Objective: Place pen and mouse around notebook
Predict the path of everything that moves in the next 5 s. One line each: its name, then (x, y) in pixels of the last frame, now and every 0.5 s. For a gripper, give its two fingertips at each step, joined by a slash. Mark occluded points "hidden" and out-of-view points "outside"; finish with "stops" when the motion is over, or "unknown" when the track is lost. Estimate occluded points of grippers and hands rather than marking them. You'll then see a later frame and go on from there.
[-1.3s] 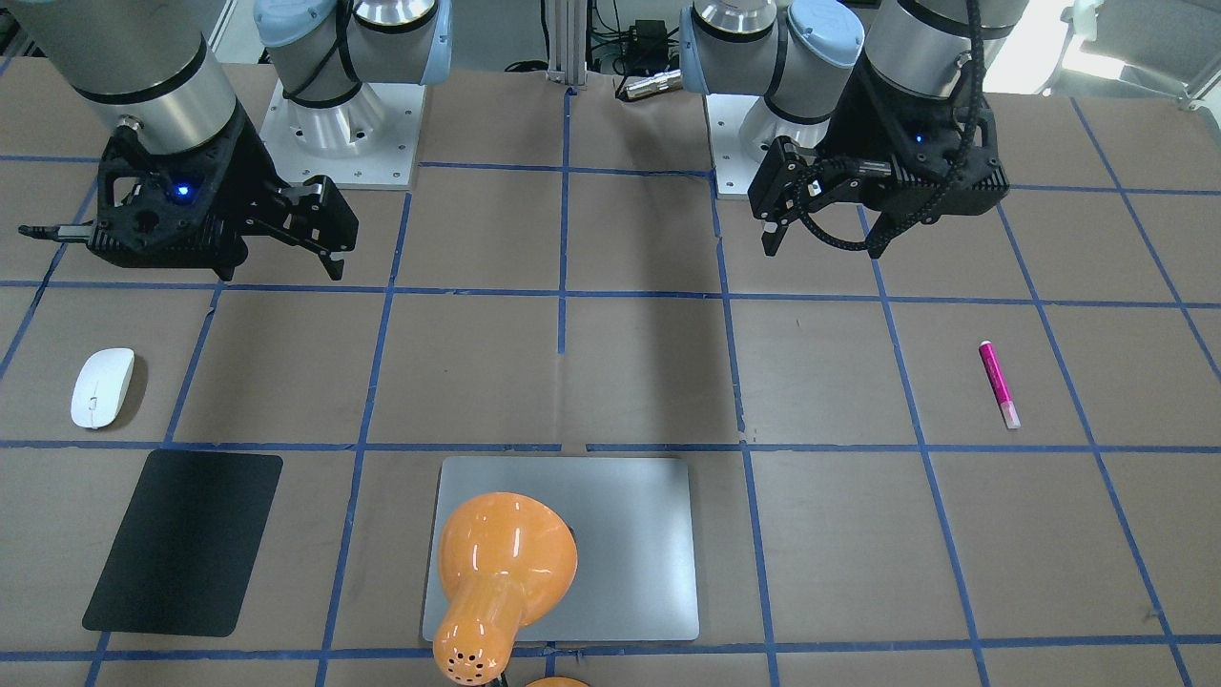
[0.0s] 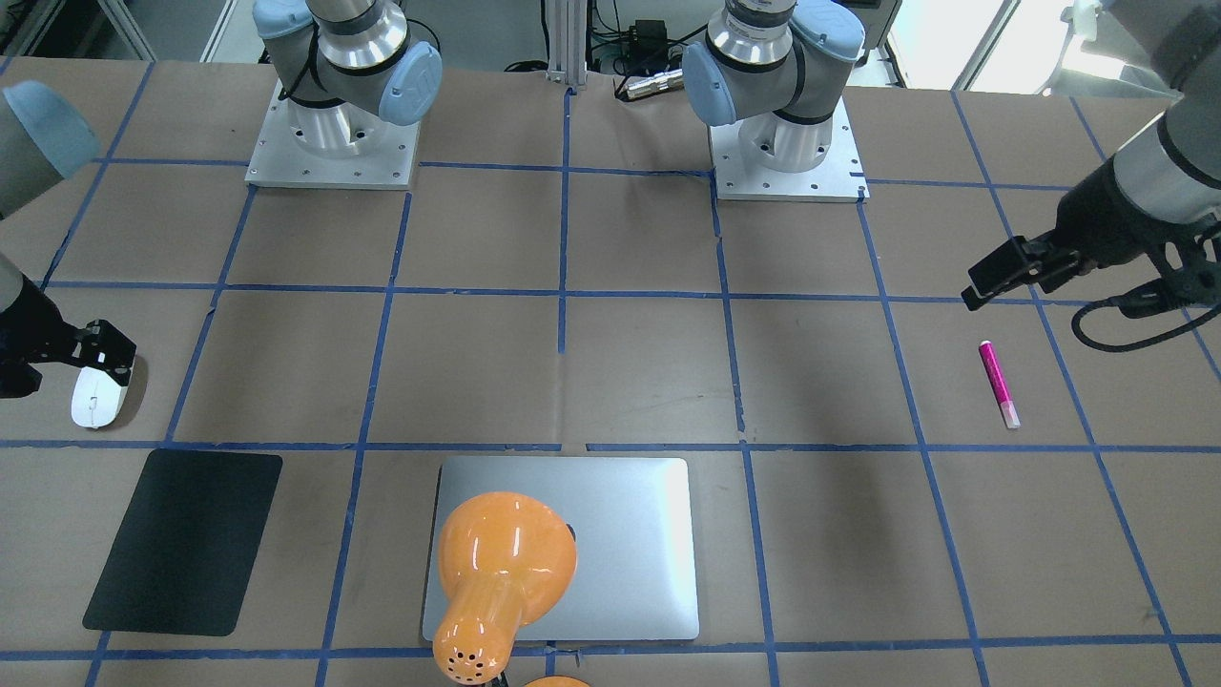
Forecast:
white computer mouse: (103, 387) (103, 387) (103, 390) (103, 432) (113, 491) (146, 530) (174, 562) stops
pink pen: (998, 384) (998, 384) (998, 384) (998, 384) (997, 386) (993, 394) (973, 404) (854, 423) (709, 426) (627, 406) (563, 388)
robot's left gripper: (1039, 288)/(971, 305) (1055, 344)/(993, 359) (1045, 383)/(984, 387) (1024, 378)/(966, 379) (1008, 378)/(975, 378) (1011, 382)/(1000, 382) (971, 399)/(959, 402) (827, 422)/(818, 430) (703, 421)/(699, 433) (599, 409)/(598, 421) (558, 381)/(557, 392)
robot's right gripper: (129, 380)/(47, 384) (143, 383)/(70, 390) (143, 385)/(75, 391) (126, 405)/(77, 407) (162, 510)/(108, 511) (202, 555)/(149, 557) (210, 543)/(130, 546) (213, 503)/(121, 509) (245, 415)/(146, 422) (289, 321)/(188, 321) (321, 250)/(216, 248)

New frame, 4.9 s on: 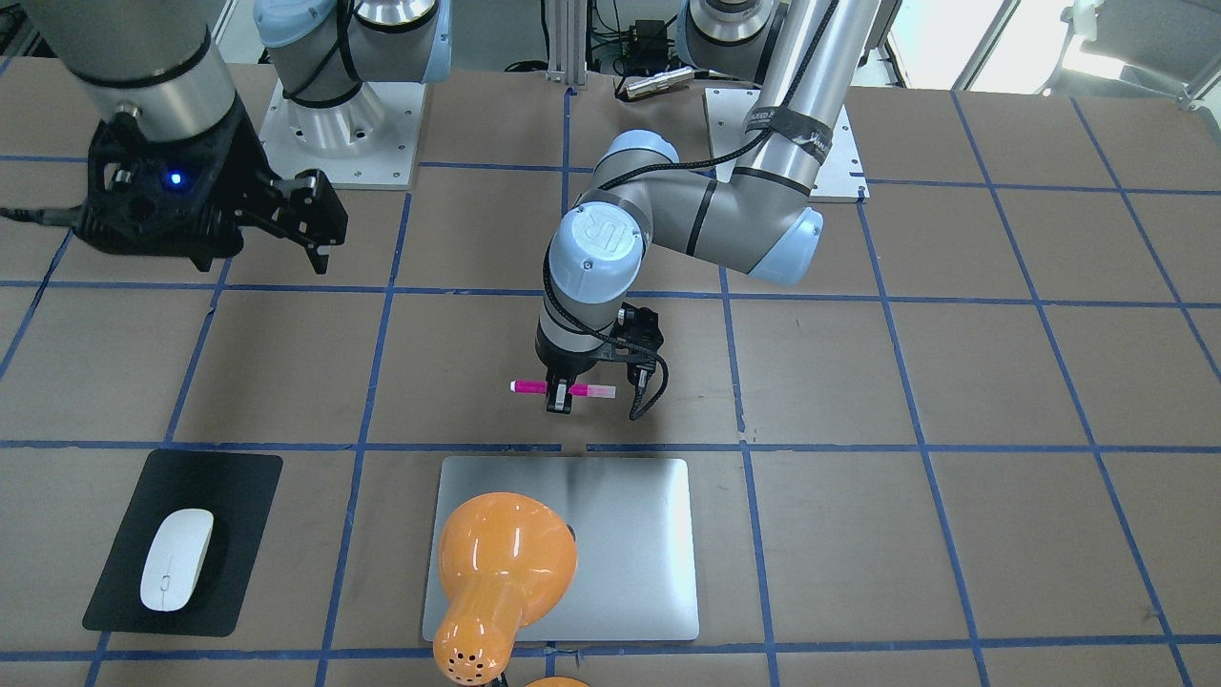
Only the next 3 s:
robot's left gripper: (557, 385)/(556, 397) (558, 374)/(557, 385) (572, 357)/(558, 405) (645, 331)/(590, 373) (789, 288)/(707, 297) (845, 266)/(757, 264) (847, 266)/(760, 264)
robot's right gripper: (321, 269)/(217, 266) (323, 240)/(217, 239) (314, 264)/(212, 262) (318, 260)/(216, 258) stops

